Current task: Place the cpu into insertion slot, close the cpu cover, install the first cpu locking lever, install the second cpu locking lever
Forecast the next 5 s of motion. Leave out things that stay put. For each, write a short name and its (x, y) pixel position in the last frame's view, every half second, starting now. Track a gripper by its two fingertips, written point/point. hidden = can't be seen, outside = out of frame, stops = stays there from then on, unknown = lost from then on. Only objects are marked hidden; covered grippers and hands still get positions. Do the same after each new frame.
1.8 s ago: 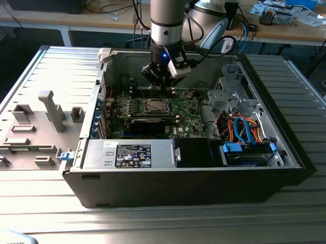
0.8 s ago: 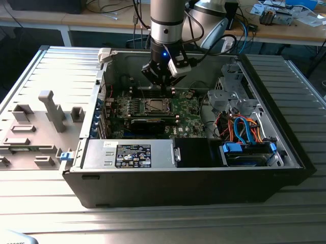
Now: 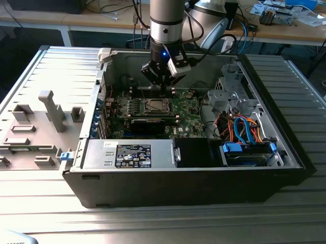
gripper: (163, 94)/(162, 94) (161, 94)/(161, 94) (160, 94)/(160, 94) (158, 94)/(158, 94) (157, 94)/(157, 94) (156, 94)/(156, 94) (155, 94)/(155, 94) (154, 94)/(154, 94) (150, 94)/(150, 94) (148, 93)/(148, 93) (146, 93)/(146, 93)

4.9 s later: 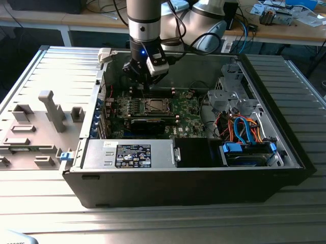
metal CPU locking lever: (143, 93) (143, 93) (143, 93) (143, 93) (143, 93) (143, 93) (143, 93) (143, 92) (144, 92) (150, 92) (153, 93)
gripper: (147, 93)/(146, 93) (144, 92)/(144, 92) (141, 91)/(141, 91) (138, 90)/(138, 90) (137, 90)/(137, 90) (136, 89)/(136, 89) (135, 87)/(135, 87) (138, 87)/(138, 87) (142, 87)/(141, 87) stops

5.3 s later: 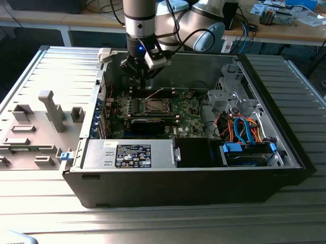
gripper: (143, 88)/(143, 88) (144, 90)/(144, 90) (145, 92)/(145, 92) (147, 93)/(146, 93) (148, 95)/(148, 95) (148, 95)/(148, 95) (148, 96)/(148, 96) (150, 96)/(150, 96) (152, 97)/(152, 97) (155, 98)/(155, 98) (157, 98)/(157, 98)

